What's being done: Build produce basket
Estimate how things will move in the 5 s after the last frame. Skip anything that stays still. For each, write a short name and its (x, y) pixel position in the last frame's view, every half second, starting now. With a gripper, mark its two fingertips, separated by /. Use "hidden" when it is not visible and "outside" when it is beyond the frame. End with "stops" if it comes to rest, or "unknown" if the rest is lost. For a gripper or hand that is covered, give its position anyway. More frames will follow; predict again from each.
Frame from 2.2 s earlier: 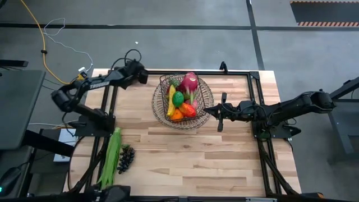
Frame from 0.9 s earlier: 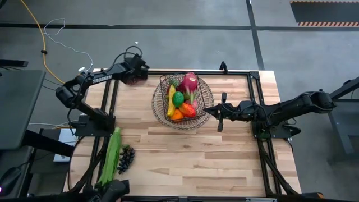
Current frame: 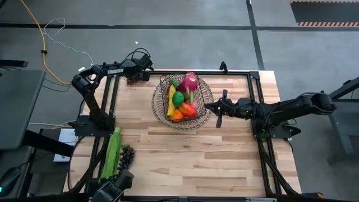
red grape bunch: (132, 80) (132, 80) (132, 80) (132, 80) (133, 78) (137, 75) (138, 75) (139, 75) (149, 73) (158, 77) (166, 103)
robot's left gripper: (129, 74)/(134, 75) (128, 74)/(133, 76) (128, 74)/(133, 76) (131, 75)/(131, 75) (131, 74)/(131, 74) (132, 67)/(132, 67) (132, 61)/(132, 61) (136, 60)/(136, 60) (146, 55)/(146, 55) (157, 57)/(157, 57) (163, 80)/(163, 80)

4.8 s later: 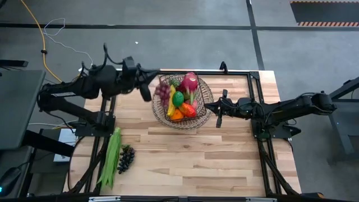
red grape bunch: (163, 94) (172, 121) (173, 133) (171, 132) (170, 148) (158, 148) (161, 150) (163, 153) (165, 149) (165, 119) (164, 101)
robot's left gripper: (161, 70)/(161, 70) (171, 103)/(171, 103) (172, 119)/(172, 119) (172, 120)/(172, 120) (169, 137)/(169, 137) (158, 151)/(158, 151) (145, 162)/(145, 162) (142, 163)/(142, 163) (167, 139)/(167, 139) (172, 107)/(172, 107) (158, 87)/(158, 87)

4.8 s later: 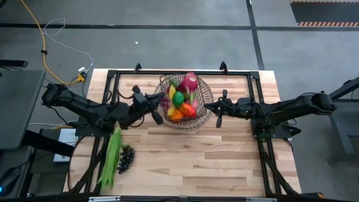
red grape bunch: (165, 102) (164, 101) (162, 101) (168, 101) (169, 107) (177, 107) (178, 98) (178, 88) (176, 84) (174, 83) (173, 81)
robot's left gripper: (165, 93)/(165, 93) (149, 82)/(149, 82) (144, 78)/(144, 78) (168, 89)/(168, 89) (175, 93)/(175, 93) (177, 85)/(177, 85) (175, 73)/(175, 73) (176, 69)/(176, 69) (177, 68)/(177, 68) (173, 64)/(173, 64) (168, 61)/(168, 61)

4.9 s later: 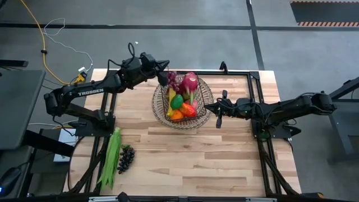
red grape bunch: (173, 81) (171, 80) (168, 80) (167, 81) (167, 85) (167, 90) stops
robot's left gripper: (169, 62)/(169, 62) (167, 63)/(167, 63) (166, 66)/(166, 66) (170, 76)/(170, 76) (175, 87)/(175, 87) (175, 96)/(175, 96) (174, 97)/(175, 97) (172, 93)/(175, 97) (162, 96)/(164, 103) (150, 106)/(151, 113) (151, 108)/(152, 115)

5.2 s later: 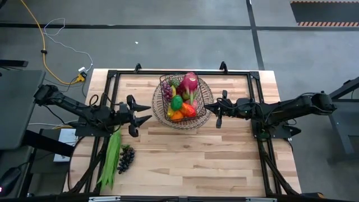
long green leafy vegetable: (112, 158) (112, 158) (112, 158) (112, 158) (112, 158) (112, 158) (110, 158) (109, 155) (118, 150) (143, 149) (165, 147)
robot's left gripper: (151, 108)/(152, 116) (150, 104)/(153, 115) (130, 118)/(138, 125) (118, 127)/(126, 135) (115, 129)/(122, 138) (113, 129)/(120, 138) (114, 131)/(119, 137) (115, 131)/(118, 135) (128, 120)/(130, 123) (157, 119)/(158, 123) (170, 132)/(170, 135)

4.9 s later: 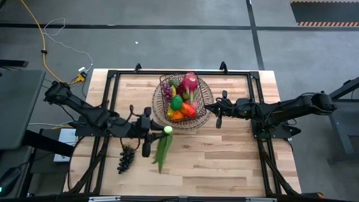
long green leafy vegetable: (163, 148) (170, 144) (169, 153) (160, 169) (141, 182) (144, 165) (160, 128) (167, 131) (172, 144) (172, 140) (172, 136)
robot's left gripper: (169, 129)/(169, 133) (167, 132)/(167, 133) (166, 128)/(166, 129) (152, 163)/(151, 164) (123, 179)/(122, 179) (156, 155)/(155, 156) (157, 106)/(158, 107) (154, 105)/(155, 105) (167, 132)/(167, 133) (168, 128)/(168, 129) (172, 117)/(173, 118)
robot's right gripper: (204, 106)/(204, 106) (204, 106)/(204, 106) (204, 106)/(204, 106) (204, 106)/(204, 106) (204, 106)/(204, 106) (204, 106)/(204, 106) (204, 106)/(204, 106) (204, 106)/(204, 106) (204, 106)/(204, 106) (203, 114)/(202, 113) (199, 113)/(200, 105)

